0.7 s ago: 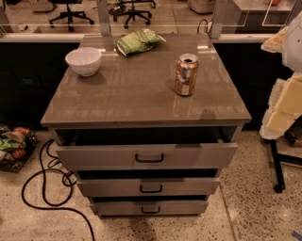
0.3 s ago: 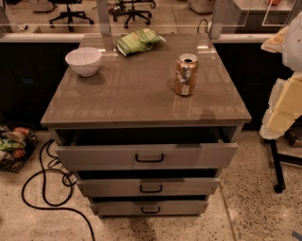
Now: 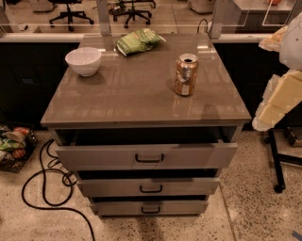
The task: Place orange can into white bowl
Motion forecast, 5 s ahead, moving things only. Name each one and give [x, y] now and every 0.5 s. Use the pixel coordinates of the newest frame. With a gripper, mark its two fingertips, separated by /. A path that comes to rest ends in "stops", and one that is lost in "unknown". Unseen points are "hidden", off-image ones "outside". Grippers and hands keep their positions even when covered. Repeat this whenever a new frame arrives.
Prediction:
orange can: [186, 75] [186, 75] [186, 75] [186, 75] [186, 75] [186, 75] [185, 74] [183, 73] [178, 70] [169, 62] [143, 48]
robot gripper: [257, 127]/[260, 45] [235, 108]/[252, 47] [219, 99]/[241, 49] [205, 95]/[228, 50] [192, 90]/[216, 51] [185, 84]/[203, 55] [178, 78]/[189, 58] [171, 73]/[179, 60] [167, 70]/[175, 56] [158, 61]/[165, 47] [130, 47]/[138, 33]

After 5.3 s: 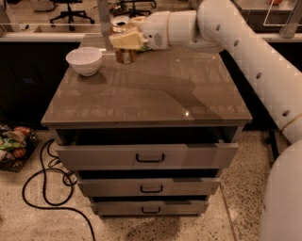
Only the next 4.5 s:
orange can: [124, 40] [95, 33] [76, 31] [66, 31] [66, 33] [71, 39] [76, 45] [78, 50] [77, 50] [76, 51]
robot gripper: [110, 39]/[119, 25] [80, 31]/[90, 18] [61, 29]/[71, 16] [51, 30]/[62, 17] [51, 32]/[62, 19] [57, 37]/[67, 26] [62, 43]/[71, 32] [65, 47]/[73, 36] [63, 47]/[72, 36] [62, 48]/[71, 37]

